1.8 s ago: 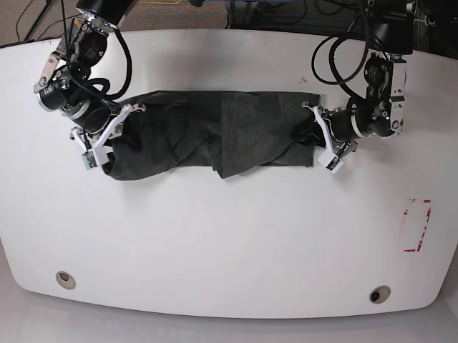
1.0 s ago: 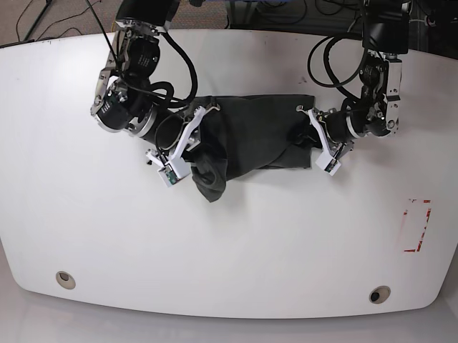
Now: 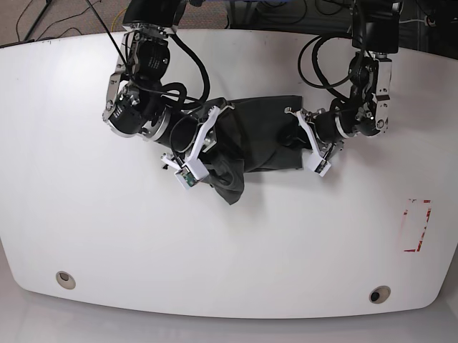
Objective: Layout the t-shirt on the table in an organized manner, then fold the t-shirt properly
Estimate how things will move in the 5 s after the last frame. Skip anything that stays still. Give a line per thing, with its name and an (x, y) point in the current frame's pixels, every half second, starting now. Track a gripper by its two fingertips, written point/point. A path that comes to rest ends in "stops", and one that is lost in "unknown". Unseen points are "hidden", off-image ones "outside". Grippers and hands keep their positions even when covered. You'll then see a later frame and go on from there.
dark grey t-shirt: (245, 139) (239, 136) (234, 133) stops
robot's left gripper: (286, 143)/(281, 141) (281, 142)/(276, 139) (276, 143)/(271, 140) (275, 146)/(262, 138) (294, 169)/(279, 161) (395, 180)/(379, 176) (424, 164)/(409, 161) (419, 153)/(404, 149) (411, 150)/(396, 144) (408, 149)/(392, 143) (401, 146)/(386, 140)
robot's right gripper: (239, 160)/(236, 162) (247, 155)/(230, 168) (260, 148)/(235, 169) (226, 146)/(203, 165) (228, 146)/(204, 165) (264, 141)/(243, 164) (300, 136)/(283, 160) (294, 139)/(278, 164) (276, 151)/(259, 174) (265, 160)/(264, 162) (274, 169)/(273, 171)

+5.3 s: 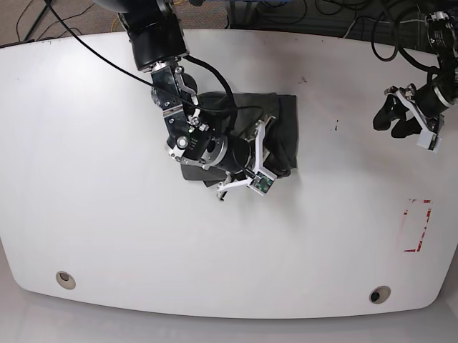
dark grey t-shirt: (240, 136) (250, 142) (258, 143) stops
robot's left gripper: (393, 139)/(378, 132) (386, 133)/(371, 126) (380, 131)/(364, 124) (367, 128)/(351, 120) (334, 131)/(319, 119) (350, 139)/(334, 128) (370, 139)/(354, 129) (370, 136)/(354, 127) (322, 139)/(309, 126) (291, 125)/(284, 117) (297, 133)/(290, 126)
robot's right gripper: (280, 175)/(279, 176) (290, 183)/(289, 184) (302, 177)/(301, 179) (310, 191)/(285, 210) (275, 178)/(249, 200) (268, 127)/(257, 140) (304, 135)/(294, 147) (319, 162)/(308, 174) (242, 192)/(229, 203) (222, 173)/(213, 180) (218, 165)/(215, 167)

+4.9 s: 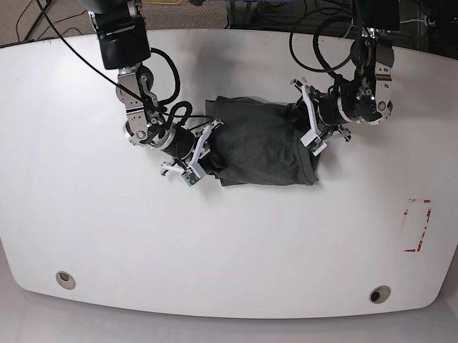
dark grey t-shirt: (261, 141) (256, 141) (265, 145) (273, 145) (278, 146) (283, 147) (289, 148) (295, 150) (336, 136) (397, 125) (445, 116)
robot's left gripper: (295, 128)/(288, 121) (303, 153)/(296, 146) (305, 181)/(299, 174) (300, 201)/(294, 193) (294, 221)/(287, 212) (276, 195)/(267, 187) (250, 159)/(241, 153) (274, 147)/(265, 141) (324, 125)/(318, 118) (402, 118)/(394, 112) (434, 108)/(427, 102)
robot's right gripper: (221, 167)/(218, 169) (217, 139)/(213, 141) (230, 120)/(227, 122) (241, 118)/(237, 121) (251, 119)/(248, 122) (189, 157)/(185, 159) (153, 164)/(149, 165) (155, 156)/(151, 158) stops

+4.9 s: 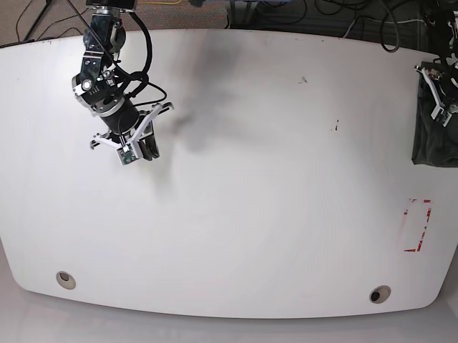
robot's left gripper: (431, 109)/(424, 103) (439, 109)/(431, 104) (437, 130)/(429, 124) (400, 152)/(391, 147) (374, 129)/(363, 125) (356, 57)/(345, 54) outside outside outside outside (330, 2)/(320, 1)
robot's right gripper: (156, 158)/(152, 160) (161, 154)/(158, 156) (161, 156)/(157, 158) (162, 150)/(158, 152) (148, 112)/(144, 113) (150, 48)/(146, 49) outside outside outside outside outside

